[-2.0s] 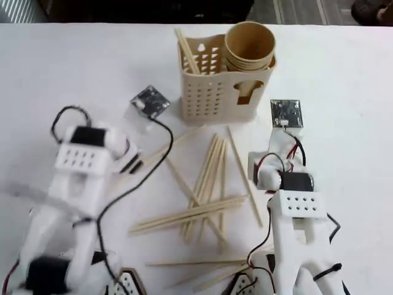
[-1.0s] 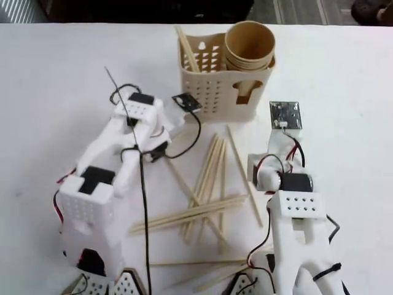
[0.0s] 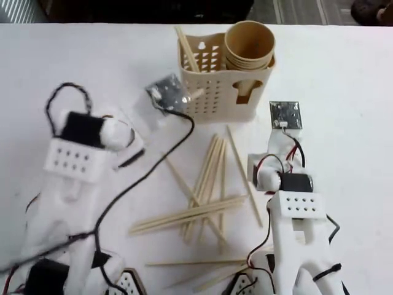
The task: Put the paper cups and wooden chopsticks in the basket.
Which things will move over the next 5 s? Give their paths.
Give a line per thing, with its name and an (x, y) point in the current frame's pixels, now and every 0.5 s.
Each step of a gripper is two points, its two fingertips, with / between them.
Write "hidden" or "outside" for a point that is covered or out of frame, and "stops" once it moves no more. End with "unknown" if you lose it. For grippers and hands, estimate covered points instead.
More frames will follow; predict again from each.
wooden chopstick: (149, 125) (160, 43) hidden hidden hidden (193, 75) (193, 75) (193, 75) (192, 74) stops
left gripper: (138, 136)/(133, 132) (158, 54)/(154, 52) (204, 5)/(198, 3) (184, 31)/(171, 28) (164, 57)/(144, 53) (144, 83)/(117, 77) (115, 136)/(93, 135) (118, 149)/(97, 148) (119, 155)/(98, 154) stops
right gripper: (257, 168)/(276, 168) (262, 167)/(282, 168) (262, 167)/(284, 168) (262, 165)/(283, 166) (261, 163)/(282, 163) (260, 161)/(281, 161) (220, 169)/(241, 163) (204, 164)/(225, 159) (197, 164)/(215, 159) (201, 164)/(211, 162) (203, 166)/(209, 164)

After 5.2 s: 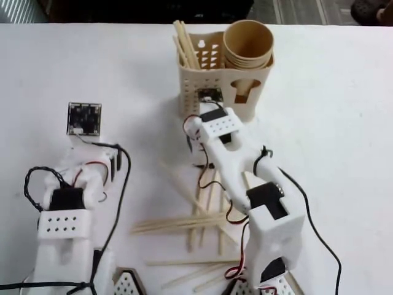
wooden chopstick: (201, 192) (207, 185) (214, 164) (210, 105) (211, 26) (212, 32) hidden (212, 85) stops
wooden chopstick: (199, 205) (187, 246) stops
wooden chopstick: (191, 219) (190, 249) (187, 251) stops
wooden chopstick: (188, 222) (187, 252) stops
wooden chopstick: (187, 227) (183, 257) stops
wooden chopstick: (201, 262) (202, 270) (204, 267) stops
left gripper: (119, 155)/(98, 154) (119, 155)/(98, 154) (119, 155)/(98, 154) (119, 156)/(98, 155) (119, 156)/(98, 155) (119, 156)/(98, 155) (119, 156)/(98, 155) (152, 177)/(135, 165) (174, 224)/(165, 202) (182, 252)/(178, 228) (186, 258)/(183, 234)
right gripper: (203, 167)/(209, 166) (206, 175)/(213, 174) (211, 154)/(217, 153) (210, 100)/(217, 99) (217, 7)/(225, 8) (217, 10)/(230, 10) (226, 57)/(247, 53) (276, 96)/(296, 98) (296, 122)/(315, 127) (298, 129)/(316, 135) (301, 130)/(319, 136)

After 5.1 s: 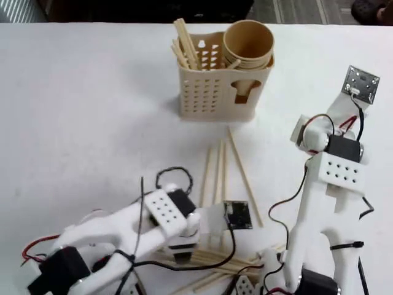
wooden chopstick: (203, 195) (205, 188) (206, 182) (207, 177) stops
wooden chopstick: (215, 194) (215, 190) (216, 184) (216, 178) stops
wooden chopstick: (187, 248) (193, 240) hidden hidden hidden (187, 219) (186, 219) (184, 216) (176, 194) (169, 167) (165, 125)
wooden chopstick: (187, 251) (194, 243) hidden hidden hidden (189, 222) (188, 221) (185, 219) (176, 196) (168, 168) (161, 120)
wooden chopstick: (185, 253) (191, 246) hidden hidden hidden (183, 224) (183, 223) (182, 220) (173, 197) (165, 168) (158, 120)
wooden chopstick: (184, 258) (189, 249) hidden hidden hidden (180, 227) (180, 226) (181, 222) (187, 211) (192, 202) (192, 202)
left gripper: (187, 259)/(184, 235) (191, 250)/(187, 233) (191, 241)/(188, 230) (188, 233)/(186, 226) (188, 231)/(185, 224) (185, 227)/(183, 220) (187, 226)/(185, 219) (190, 221)/(187, 215) (171, 200)/(169, 194) (157, 175)/(153, 169) (159, 128)/(152, 124)

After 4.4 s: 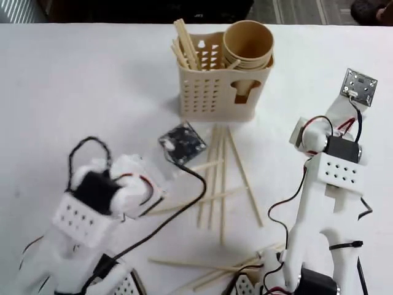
wooden chopstick: (170, 176) (166, 134) (162, 91) (158, 49) (179, 63) (199, 77) (209, 84) stops
wooden chopstick: (169, 178) (162, 130) (156, 82) (149, 34) (146, 121) (143, 208) (141, 243) stops
wooden chopstick: (166, 178) (160, 129) (154, 81) (147, 32) hidden hidden (192, 63) stops
wooden chopstick: (192, 202) (192, 202) (192, 202) (192, 202) (194, 207) (196, 211) stops
left gripper: (157, 184)/(154, 178) (159, 138)/(152, 133) (161, 92)/(151, 89) (163, 45)/(150, 44) (186, 38)/(169, 36) (208, 31)/(187, 27) (196, 40)/(172, 34) (156, 85)/(136, 79) (131, 135)/(109, 132) (133, 150)/(112, 146) (134, 152)/(112, 149)
right gripper: (302, 132)/(319, 138) (301, 132)/(319, 138) (300, 133)/(318, 139) (300, 134)/(317, 140) (298, 134)/(316, 139) (297, 133)/(315, 138) (297, 133)/(314, 138) (273, 137)/(293, 139) (220, 159)/(239, 154) (201, 181)/(220, 173) (199, 173)/(219, 168)

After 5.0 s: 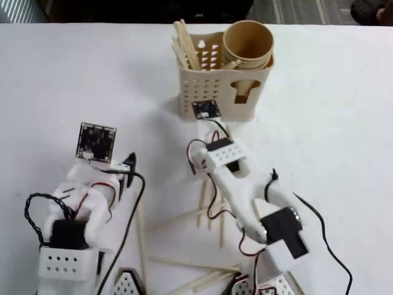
wooden chopstick: (215, 177) (211, 177) (209, 180) (208, 183) (209, 167) (215, 82) (207, 63) (194, 61) stops
wooden chopstick: (223, 192) (216, 193) (212, 194) (211, 196) (209, 153) (219, 70) (216, 63) (209, 75) (208, 81) stops
wooden chopstick: (197, 213) (197, 214) (194, 226) (190, 245) (189, 249) stops
right gripper: (199, 173)/(219, 168) (204, 171)/(214, 169) (205, 171)/(212, 169) (204, 172)/(210, 170) (204, 150)/(212, 149) (207, 78)/(216, 79) (213, 42)/(230, 42) (221, 15)/(245, 13) (229, 74)/(252, 72) (235, 129)/(254, 126) (236, 143)/(250, 140)

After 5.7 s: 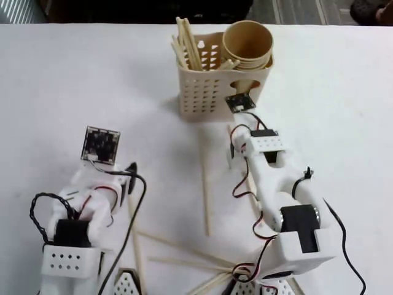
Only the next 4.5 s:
wooden chopstick: (245, 175) (237, 184) (233, 157) (230, 82) (223, 32) (212, 43) (200, 55) (193, 61) stops
left gripper: (135, 162)/(114, 157) (135, 163)/(115, 158) (136, 163)/(115, 159) (136, 163)/(115, 159) (136, 163)/(115, 158) (135, 162)/(114, 157) (135, 161)/(114, 156) (146, 162)/(126, 156) (176, 168)/(157, 156) (203, 175)/(185, 163)
right gripper: (238, 162)/(244, 160) (229, 172)/(235, 170) (225, 146)/(232, 144) (224, 79)/(232, 76) (223, 41)/(232, 39) (223, 66)/(233, 65) (224, 91)/(233, 90) (239, 112)/(248, 112) (276, 127)/(283, 126) (298, 135)/(303, 134)

